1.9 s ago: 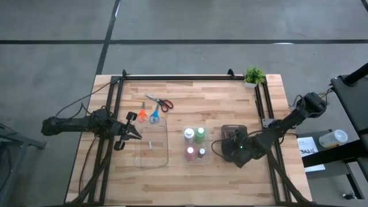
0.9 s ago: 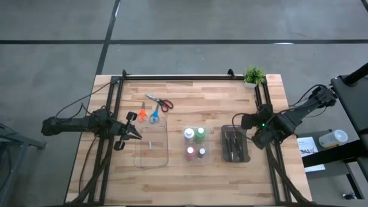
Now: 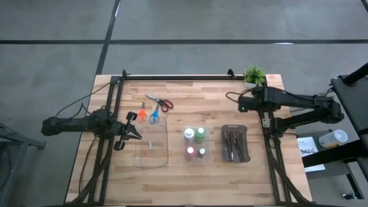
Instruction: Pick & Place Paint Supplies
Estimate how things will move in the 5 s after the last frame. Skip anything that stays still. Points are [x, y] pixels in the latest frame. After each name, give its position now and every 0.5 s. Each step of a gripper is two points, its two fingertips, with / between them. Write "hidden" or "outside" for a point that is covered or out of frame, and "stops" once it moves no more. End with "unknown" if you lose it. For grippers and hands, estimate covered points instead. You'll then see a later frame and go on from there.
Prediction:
thin black paintbrush: [258, 108] [258, 108] [258, 108] [258, 108] [258, 108] [258, 108] [258, 108] [255, 106] [253, 105] [249, 102] [239, 93]
robot's right gripper: [255, 104]/[259, 104] [253, 105]/[257, 104] [253, 105]/[256, 104] [254, 108]/[258, 107] [254, 108]/[257, 107] [255, 110]/[258, 109] [252, 110]/[255, 109] [252, 108]/[255, 107] [254, 111]/[257, 111] [245, 107]/[249, 107] [241, 97]/[244, 97]

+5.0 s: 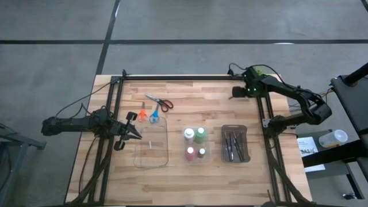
robot's right gripper: [241, 97]/[244, 97] [232, 92]/[235, 91] [232, 86]/[235, 84] [233, 88]/[234, 85] [233, 89]/[234, 86] [229, 89]/[228, 86] [230, 91]/[229, 88] [229, 91]/[229, 88] [229, 92]/[229, 89] [227, 93]/[227, 90] [226, 92]/[226, 91]

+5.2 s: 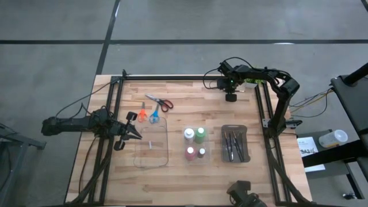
thin black paintbrush: [234, 90] [233, 91] [231, 88] [225, 90] [219, 101] [218, 115] [222, 132] [230, 142] [233, 144] stops
robot's right gripper: [226, 92]/[226, 91] [226, 91]/[226, 91] [226, 87]/[226, 87] [222, 86]/[222, 86] [212, 94]/[212, 94] [211, 109]/[211, 109] [215, 126]/[215, 126] [227, 132]/[227, 132] [234, 134]/[234, 134] [231, 139]/[231, 139] [231, 139]/[232, 139]

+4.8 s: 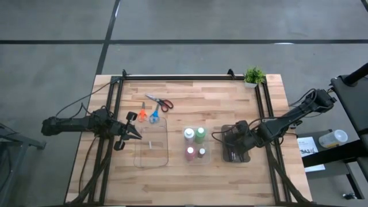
robot's right gripper: [231, 139]/[232, 139] [231, 138]/[231, 138] [229, 138]/[232, 137] [223, 128]/[226, 125] [221, 127]/[223, 122] [221, 128]/[222, 123] [217, 130]/[218, 125] [218, 117]/[219, 112] [225, 106]/[225, 102] [227, 99]/[229, 95] [227, 99]/[229, 95]

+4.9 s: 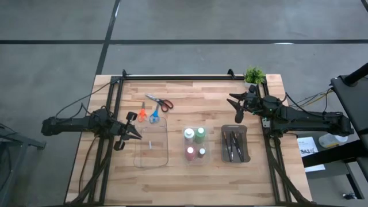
robot's left gripper: [142, 138]/[141, 139] [142, 138]/[141, 139] [142, 138]/[141, 139] [142, 138]/[141, 139] [142, 138]/[141, 140] [142, 120]/[142, 121] [141, 105]/[142, 105] [132, 102]/[134, 102] [128, 106]/[134, 104] [132, 113]/[139, 111] [134, 115]/[140, 114]

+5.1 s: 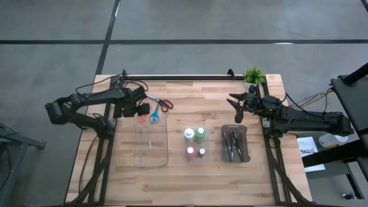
orange-handled scissors: [143, 113] [143, 113] [143, 113] [143, 113] [146, 111] [151, 105] [155, 98] [154, 115] [151, 138] [148, 143] [151, 141]
robot's left gripper: [133, 116]/[140, 116] [134, 119]/[140, 119] [135, 118]/[139, 118] [137, 118]/[138, 118] [140, 116]/[140, 116] [146, 109]/[146, 109] [151, 100]/[152, 100] [150, 121]/[150, 120] [146, 143]/[146, 143] [144, 147]/[144, 147] [146, 143]/[146, 143]

